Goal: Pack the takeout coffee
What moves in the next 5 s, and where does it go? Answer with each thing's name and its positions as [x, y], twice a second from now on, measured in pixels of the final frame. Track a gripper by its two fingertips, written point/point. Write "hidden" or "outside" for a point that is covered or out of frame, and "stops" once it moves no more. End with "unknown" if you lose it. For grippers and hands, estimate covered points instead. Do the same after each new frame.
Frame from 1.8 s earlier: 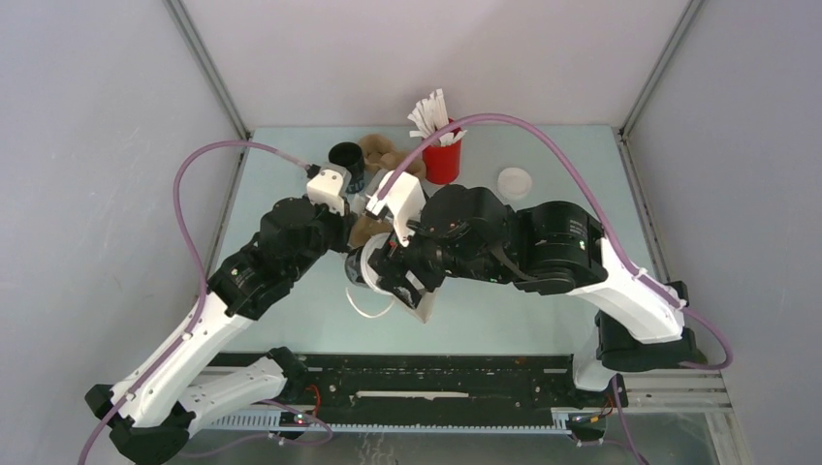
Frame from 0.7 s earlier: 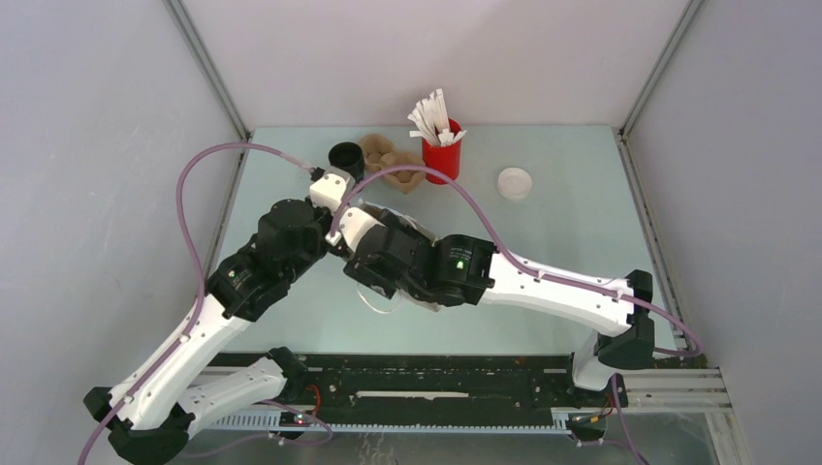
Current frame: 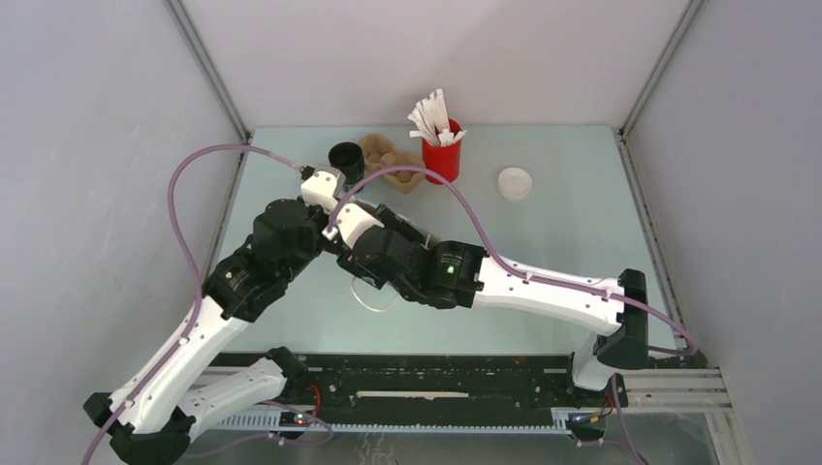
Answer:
robot's left gripper: [353, 217]/[353, 217] [352, 219]/[352, 219] [357, 219]/[357, 219] [366, 218]/[366, 218] [366, 221]/[366, 221] [363, 225]/[363, 225] [364, 230]/[364, 230] [358, 232]/[358, 232] [355, 231]/[355, 231] stops
robot's right gripper: [371, 255]/[393, 226] [367, 255]/[391, 228] [370, 254]/[395, 228] [391, 253]/[416, 229] [382, 267]/[402, 240] [380, 257]/[400, 230] [382, 256]/[402, 230] [377, 255]/[397, 229] [377, 252]/[397, 228] stops

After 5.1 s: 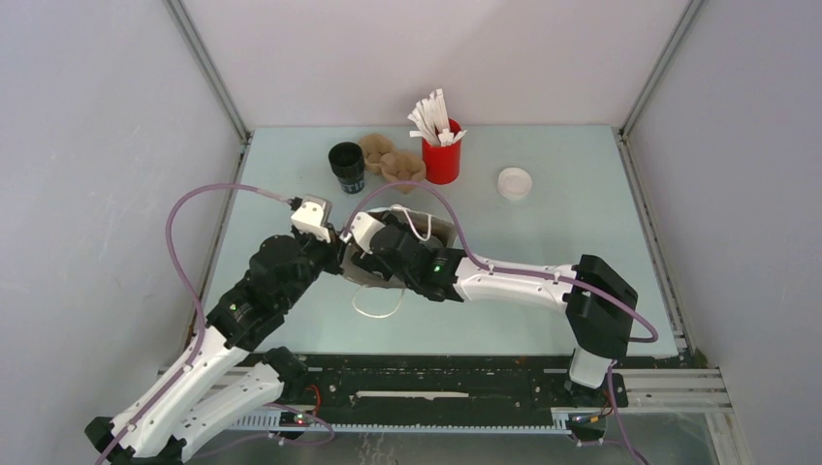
light blue paper bag: [399, 248] [399, 244] [399, 241] [402, 244] [408, 260] [408, 266] [407, 265] [407, 265] [407, 265] [406, 269] [406, 278]
coffee cup with white lid: [428, 248] [429, 235] [428, 231] [431, 237] hidden hidden hidden hidden hidden hidden [429, 280]
brown pulp cup carrier: hidden [411, 236] [411, 235] [412, 240] hidden hidden hidden hidden hidden hidden [406, 280]
robot's left gripper: [351, 235]/[351, 235] [359, 257]/[359, 257] [359, 263]/[359, 263] [358, 263]/[358, 263] [361, 261]/[361, 261] [353, 253]/[362, 255] [306, 243]/[333, 245] [291, 245]/[319, 245] [291, 245]/[318, 245] [296, 245]/[324, 246] [299, 246]/[325, 246]
robot's right gripper: [378, 252]/[397, 227] [382, 256]/[400, 231] [384, 251]/[402, 225] [384, 263]/[400, 237] [388, 290]/[404, 262] [385, 292]/[401, 266] [387, 292]/[402, 267] [383, 293]/[397, 268] [382, 294]/[398, 265] [387, 298]/[408, 267] [381, 280]/[406, 248]

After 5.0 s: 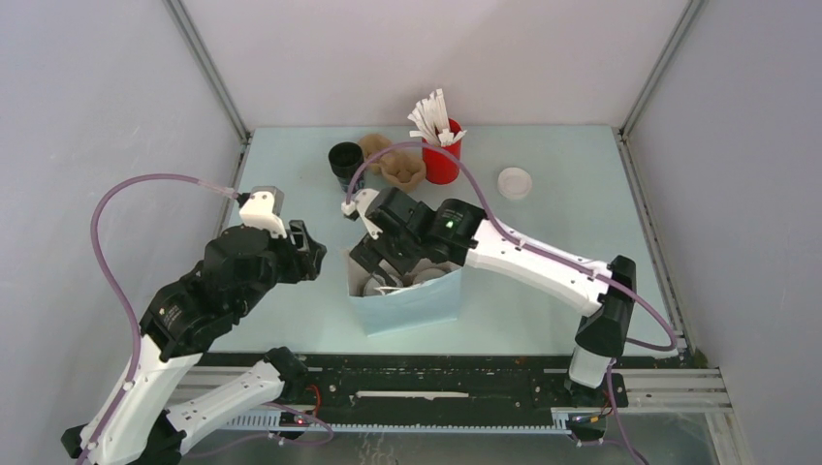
light blue paper bag: [406, 279] [425, 223] [480, 220] [489, 207] stops
black coffee cup with white lid: [381, 284] [394, 230] [459, 224] hidden hidden hidden hidden hidden hidden hidden hidden
coffee cup with white lid: [429, 280] [445, 233] [501, 238] hidden hidden hidden hidden hidden hidden hidden hidden
brown pulp cup carrier: [406, 280] [419, 232] [480, 229] hidden hidden hidden hidden hidden hidden hidden hidden
robot's left gripper: [299, 246]/[325, 246] [305, 241]/[334, 241] [327, 210]/[355, 211] [332, 219]/[362, 219] [329, 221]/[363, 220] [358, 171]/[380, 160] [400, 145]/[409, 135] [412, 132]/[420, 122] [406, 138]/[418, 125] [413, 133]/[417, 128] [417, 119]/[417, 119]
robot's right gripper: [380, 278]/[405, 246] [383, 208]/[418, 180] [375, 216]/[408, 193] [379, 212]/[414, 191] [417, 136]/[455, 126] [473, 140]/[511, 140] [557, 161]/[598, 164] [552, 152]/[594, 156] stops

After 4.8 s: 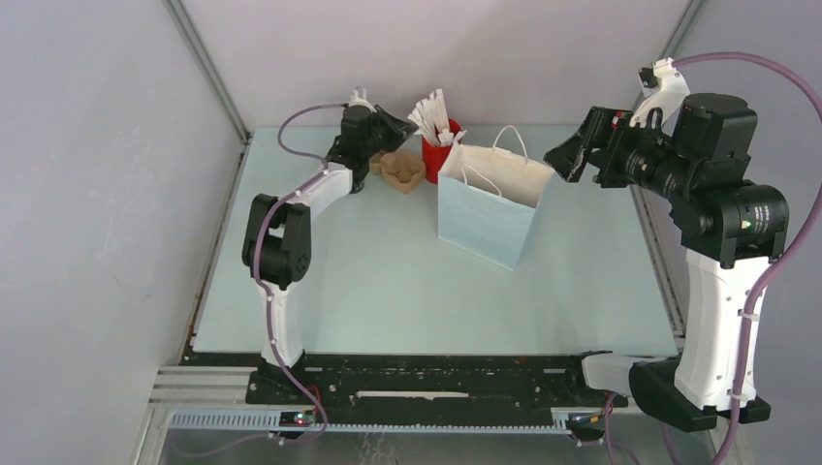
white wrapped straw: [428, 139] [426, 132] [418, 104] [417, 88] [464, 105] [496, 134] [514, 162] hidden hidden [485, 186] hidden
robot's left gripper: [416, 127]/[416, 127] [419, 113]/[419, 113] [409, 77]/[409, 77] [402, 49]/[402, 49] [448, 59]/[448, 59] [508, 124]/[508, 124] [512, 131]/[512, 131] [496, 136]/[496, 136] [496, 149]/[496, 149] [447, 140]/[474, 139] [435, 133]/[462, 132]
robot's right gripper: [549, 154]/[590, 155] [547, 155]/[588, 156] [546, 154]/[585, 155] [543, 155]/[581, 155] [545, 154]/[582, 154] [550, 167]/[588, 165] [554, 173]/[595, 169] [555, 176]/[597, 171] [552, 176]/[594, 170] [548, 175]/[590, 169] [544, 172]/[586, 168]

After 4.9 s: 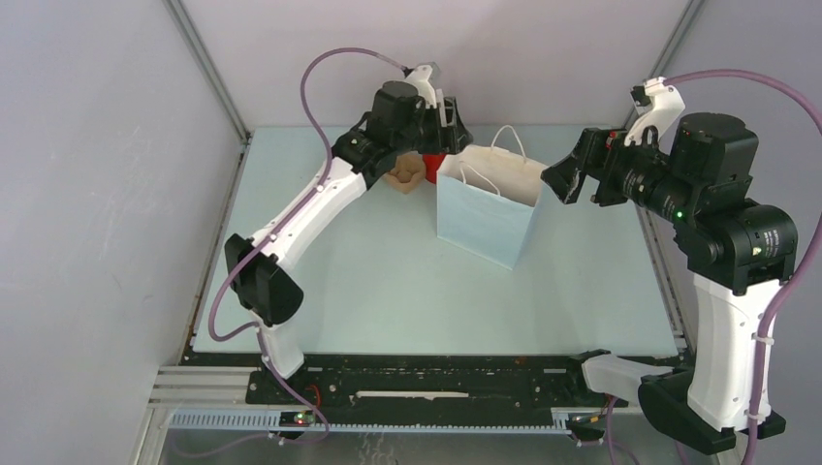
robot's left gripper: [443, 136]/[469, 137] [398, 122]/[413, 117] [424, 124]/[431, 120] [427, 122]/[430, 120] [427, 121]/[427, 121] [422, 111]/[424, 110] [398, 115]/[407, 110] [411, 122]/[416, 119] [416, 116]/[416, 116] [415, 112]/[415, 112] [409, 88]/[409, 88]

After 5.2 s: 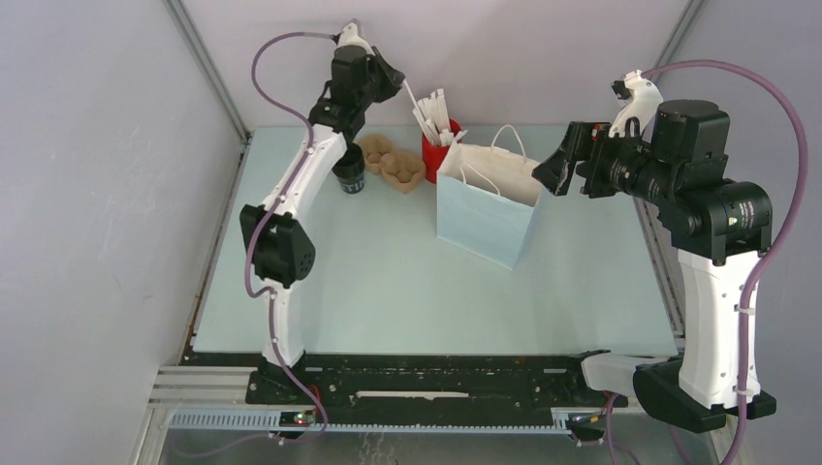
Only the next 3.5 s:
white wrapped straw: [417, 108] [405, 42] [434, 72] [448, 108] [461, 144] [475, 180] hidden hidden
robot's left gripper: [402, 75]/[402, 75] [372, 12]/[372, 12] [382, 35]/[382, 35] [444, 95]/[444, 95] [475, 126]/[475, 126] [449, 162]/[467, 157] [395, 101]/[425, 98] [326, 95]/[367, 91]
robot's right gripper: [536, 170]/[577, 167] [532, 172]/[571, 168] [530, 175]/[570, 167] [536, 175]/[578, 167] [537, 175]/[579, 167] [538, 174]/[580, 167] [540, 175]/[581, 168] [562, 168]/[605, 166]

